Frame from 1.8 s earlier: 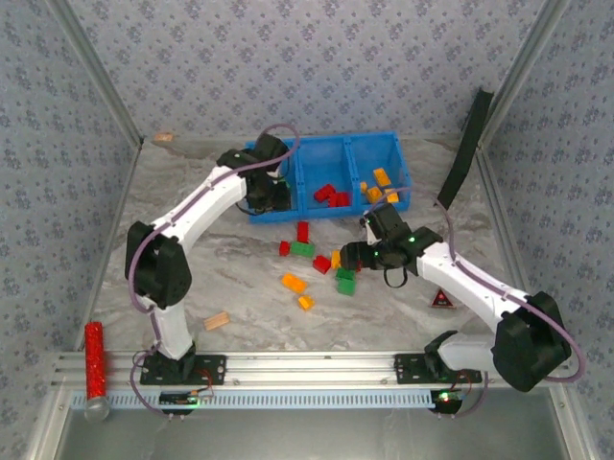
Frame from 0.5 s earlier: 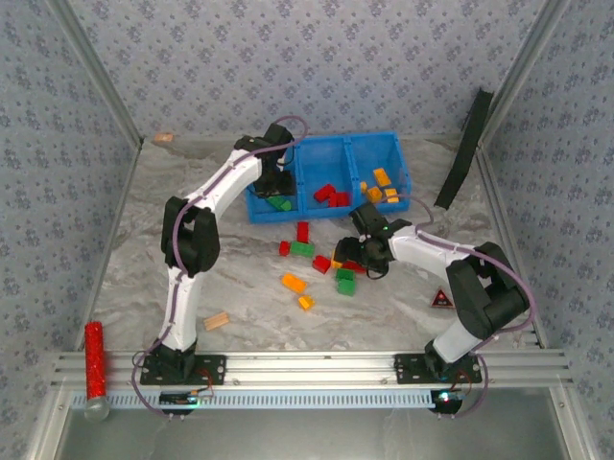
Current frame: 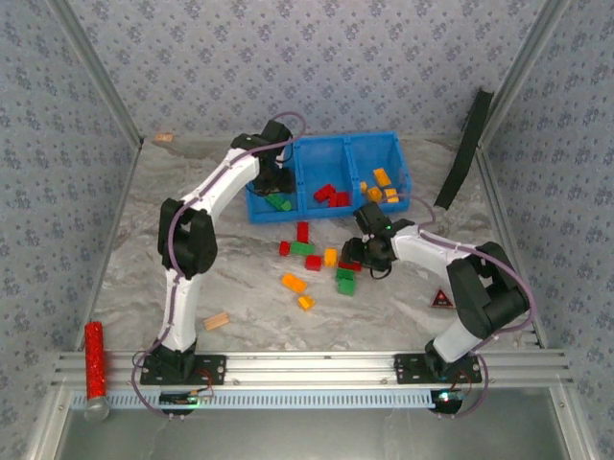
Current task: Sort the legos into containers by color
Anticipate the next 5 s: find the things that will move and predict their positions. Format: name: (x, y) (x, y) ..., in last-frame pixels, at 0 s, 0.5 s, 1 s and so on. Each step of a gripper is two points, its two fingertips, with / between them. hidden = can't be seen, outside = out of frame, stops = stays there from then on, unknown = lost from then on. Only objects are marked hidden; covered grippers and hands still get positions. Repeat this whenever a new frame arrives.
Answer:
long red brick: (347, 255) (349, 255) (356, 254) (362, 253) hidden hidden hidden (357, 237) hidden hidden hidden
long red brick: (350, 265) (351, 266) (354, 269) (356, 270) (356, 270) (356, 271) (360, 273) (362, 261) (362, 252) (362, 252) hidden
robot's left gripper: (272, 193)/(288, 192) (270, 195)/(286, 193) (270, 193)/(286, 192) (261, 201)/(278, 199) (258, 205)/(275, 204) (260, 205)/(277, 204) (258, 204)/(275, 204) (253, 219)/(270, 218) (267, 264)/(285, 263) (315, 272)/(333, 278) (337, 287)/(355, 297)
robot's right gripper: (348, 259)/(367, 264) (348, 261)/(371, 266) (352, 262)/(364, 264) (357, 249)/(372, 252) (345, 260)/(374, 264) (344, 267)/(375, 277) (350, 268)/(375, 277) (355, 268)/(374, 272) (329, 189)/(348, 187) (311, 175)/(328, 170) (313, 180)/(329, 173)

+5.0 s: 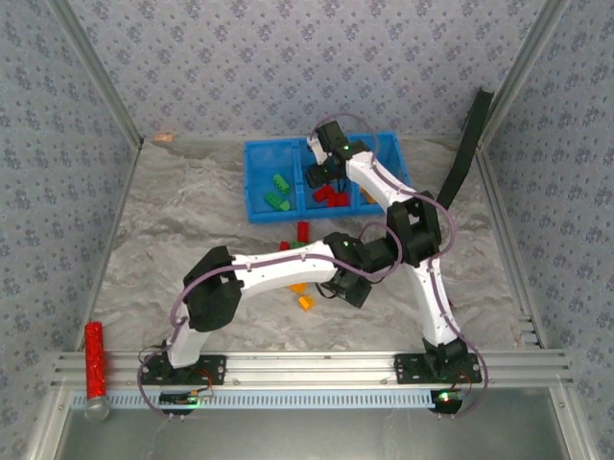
blue three-compartment bin: (326, 177) (322, 184) (319, 189) (318, 191) (318, 191) (319, 188) (323, 182) (328, 178) stops
long green brick: (281, 183) (281, 200) (281, 213) (280, 216) (280, 216) (279, 211) (278, 198) (280, 187) (280, 187) (280, 187) hidden
long red brick: hidden hidden hidden (310, 195) (310, 195) (310, 193) (312, 188) (315, 183) stops
long red brick: (302, 232) (309, 242) (313, 249) (314, 250) (314, 250) hidden hidden (314, 250) hidden (314, 250) (314, 250)
robot's left gripper: (337, 287)/(355, 297) (337, 286)/(355, 297) (336, 288)/(354, 299) (333, 289)/(350, 301) (331, 290)/(348, 303) (311, 279)/(332, 291) (290, 268)/(313, 276) (324, 275)/(344, 288) (335, 285)/(355, 299) (338, 295)/(347, 301) (310, 239)/(317, 241)
robot's right gripper: (313, 180)/(328, 173) (313, 189)/(333, 179) (308, 180)/(329, 171) (314, 157)/(340, 147) (321, 171)/(345, 161) (334, 172)/(344, 169) (345, 167)/(353, 167) (344, 165)/(366, 168) (353, 159)/(383, 163) (392, 171)/(424, 179) (374, 231)/(405, 238)

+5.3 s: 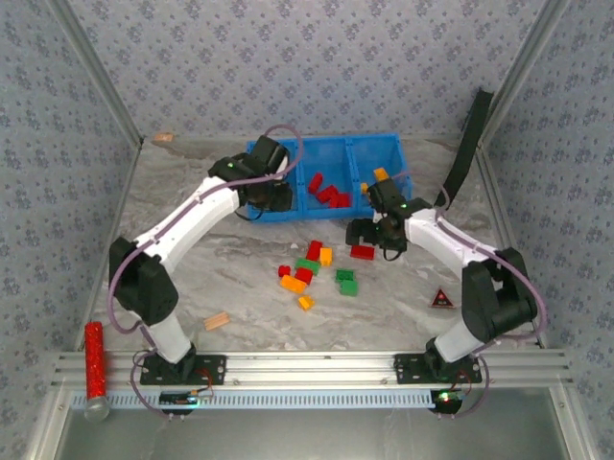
long red brick: (362, 252) (362, 252) (362, 252) (363, 244) (363, 233) hidden hidden (317, 199) stops
robot's left gripper: (279, 203)/(286, 203) (275, 203)/(281, 203) (270, 197)/(286, 197) (264, 185)/(283, 186) (258, 222)/(278, 222) (268, 249)/(288, 249) (282, 260)/(305, 262) (318, 273)/(340, 279) (339, 282)/(361, 289) (340, 287)/(362, 294) (344, 290)/(357, 294)
robot's right gripper: (354, 240)/(386, 244) (351, 245)/(383, 249) (350, 246)/(382, 249) (357, 250)/(374, 251) (344, 203)/(363, 202) (321, 188)/(337, 181) (320, 194)/(338, 185) (321, 178)/(347, 166) (361, 164)/(395, 157) (382, 192)/(417, 194) (388, 198)/(423, 203)

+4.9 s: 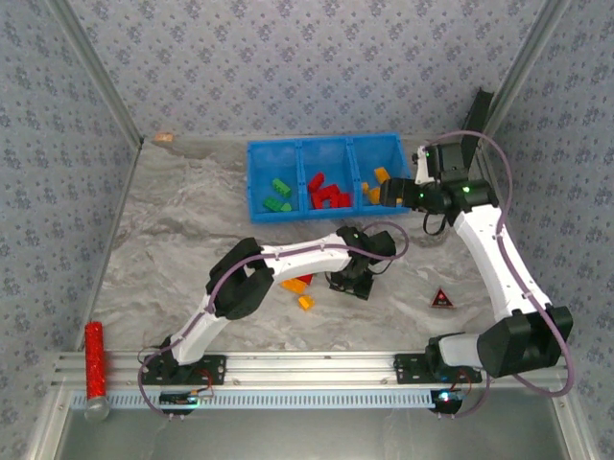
robot's left gripper: (343, 290)/(359, 295) (337, 283)/(350, 286) (294, 210)/(307, 211) (276, 203)/(287, 202) (273, 197)/(291, 195) (275, 181)/(295, 180) (253, 219)/(275, 219) (261, 258)/(283, 259) (268, 266)/(288, 267) (273, 269)/(292, 271) (279, 271)/(289, 272)
robot's right gripper: (387, 194)/(422, 198) (389, 219)/(421, 225) (349, 273)/(379, 269) (314, 312)/(340, 294) (298, 313)/(319, 296) (303, 309)/(312, 301) (347, 260)/(356, 257) (381, 188)/(390, 188) (377, 185)/(386, 185) (370, 185)/(389, 185) (376, 173)/(399, 172)

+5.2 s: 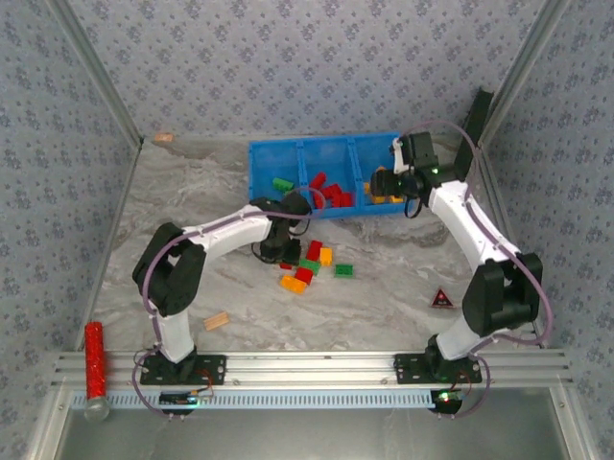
square orange brick: (326, 256) (326, 256) (326, 256) hidden hidden hidden hidden hidden hidden (367, 174) (367, 174)
small red brick: (285, 264) hidden hidden (325, 193) stops
robot's left gripper: (281, 263)/(291, 264) (314, 182)/(324, 182) (324, 187)/(332, 188) (322, 188)/(337, 188) (322, 174)/(338, 174) (302, 204)/(319, 205) (287, 242)/(308, 249) (296, 255)/(318, 265) (295, 260)/(318, 270) (295, 262)/(318, 271) (294, 262)/(312, 268)
robot's right gripper: (377, 186)/(401, 185) (357, 242)/(381, 243) (333, 250)/(356, 251) (322, 260)/(343, 260) (318, 259)/(336, 259) (330, 258)/(340, 257) (378, 219)/(388, 220) (387, 174)/(397, 175) (382, 174)/(391, 175) (377, 179)/(391, 180) (373, 178)/(394, 179)

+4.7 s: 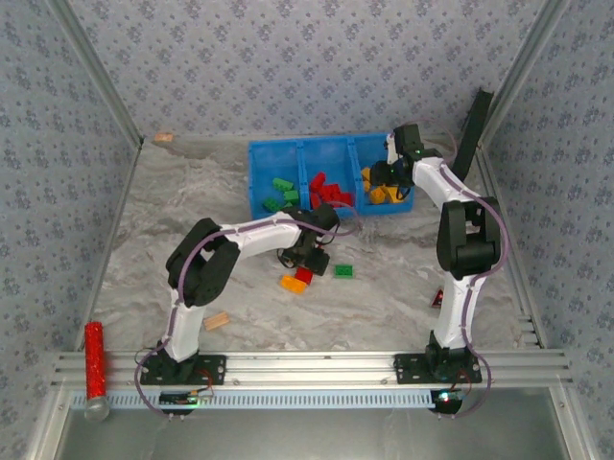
long red brick: hidden (314, 250) (314, 250) (314, 250) (314, 250) (314, 250) hidden hidden hidden (330, 195) (330, 195)
robot's left gripper: (295, 262)/(316, 270) (289, 256)/(308, 262) (278, 197)/(298, 202) (273, 175)/(292, 178) (271, 176)/(291, 178) (271, 175)/(292, 178) (265, 174)/(288, 177) (239, 207)/(267, 208) (247, 257)/(277, 261) (266, 266)/(294, 271) (285, 264)/(311, 270)
robot's right gripper: (376, 179)/(392, 179) (372, 175)/(394, 176) (345, 210)/(370, 211) (313, 243)/(341, 244) (303, 252)/(327, 253) (310, 257)/(323, 257) (322, 251)/(331, 250) (340, 196)/(349, 195) (325, 179)/(334, 178) (318, 185)/(332, 183) (321, 169)/(340, 166)

